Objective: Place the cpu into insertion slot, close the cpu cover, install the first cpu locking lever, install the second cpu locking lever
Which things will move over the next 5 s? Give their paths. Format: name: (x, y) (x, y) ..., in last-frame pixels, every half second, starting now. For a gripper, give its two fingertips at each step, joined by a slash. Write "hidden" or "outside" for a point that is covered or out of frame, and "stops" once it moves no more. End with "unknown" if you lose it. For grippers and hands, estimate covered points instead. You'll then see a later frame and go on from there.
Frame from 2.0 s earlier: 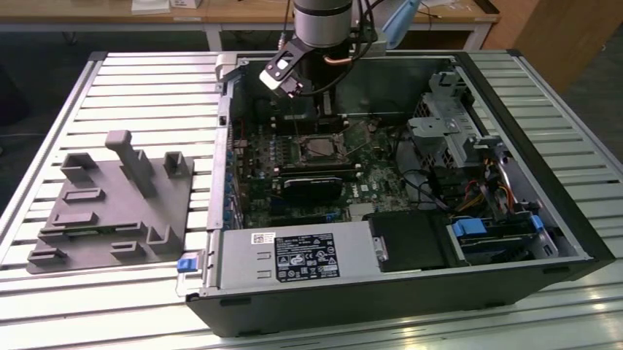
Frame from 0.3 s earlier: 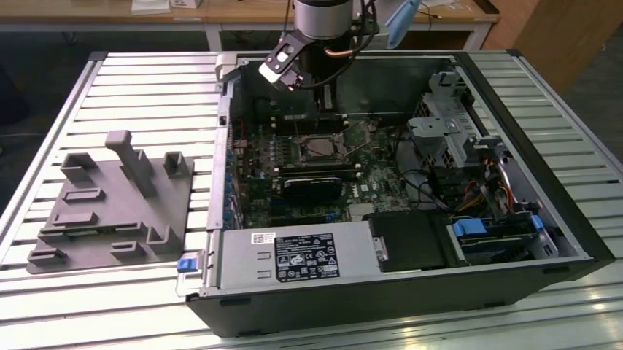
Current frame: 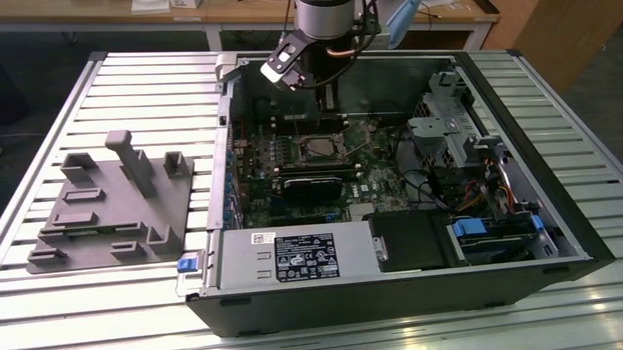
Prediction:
gripper: (326, 132)/(326, 131) (335, 131)/(335, 131) (346, 131)/(345, 130) (355, 130)/(355, 130) (365, 129)/(365, 129) (376, 129)/(375, 129) (379, 129)/(379, 128) (379, 130)/(379, 129) (378, 132)/(378, 132) stops

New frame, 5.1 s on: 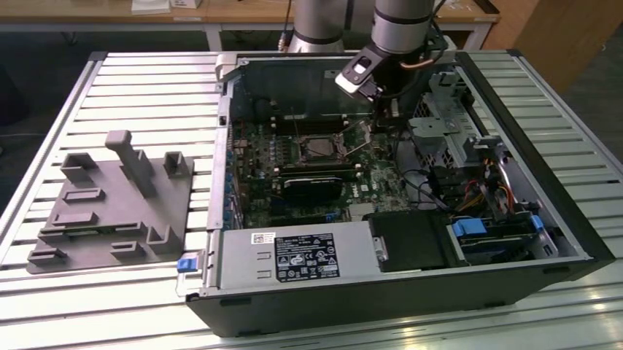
metal cpu locking lever: (360, 144) (360, 144) (360, 144) (360, 144) (359, 144) (358, 143) (357, 143) (355, 142) (352, 142) (348, 141) (344, 141)
gripper: (378, 137)/(377, 137) (376, 139)/(376, 139) (376, 140)/(376, 139) (374, 140)/(374, 140) (370, 140)/(370, 140) (367, 140)/(367, 140) (366, 140)/(366, 140) (364, 140)/(364, 140) (359, 141)/(359, 140) (354, 141)/(354, 141) (348, 141)/(348, 141)

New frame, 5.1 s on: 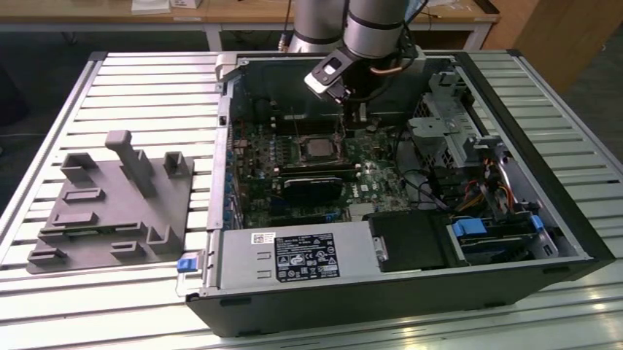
metal cpu locking lever: (344, 141) (341, 142) (339, 143) (336, 144) (333, 147) (330, 150) stops
gripper: (347, 141)/(347, 141) (343, 142)/(343, 141) (341, 142)/(341, 142) (340, 142)/(340, 142) (336, 143)/(335, 143) (329, 145)/(329, 145) (326, 146)/(326, 146) stops

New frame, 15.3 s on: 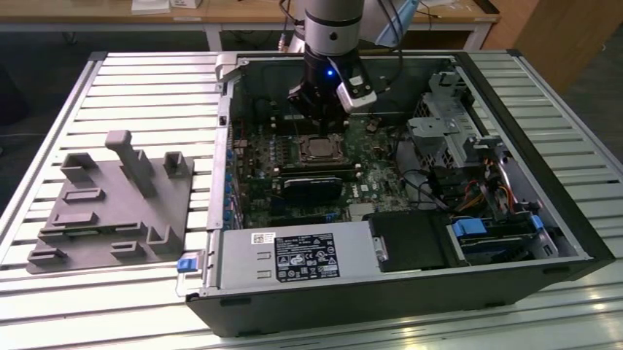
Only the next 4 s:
gripper: (324, 139)/(324, 139) (324, 138)/(324, 138) (322, 138)/(322, 138) (317, 138)/(317, 138) (310, 138)/(310, 138) (303, 139)/(302, 139) (295, 139)/(295, 139) (290, 140)/(290, 140) (290, 139)/(290, 139)

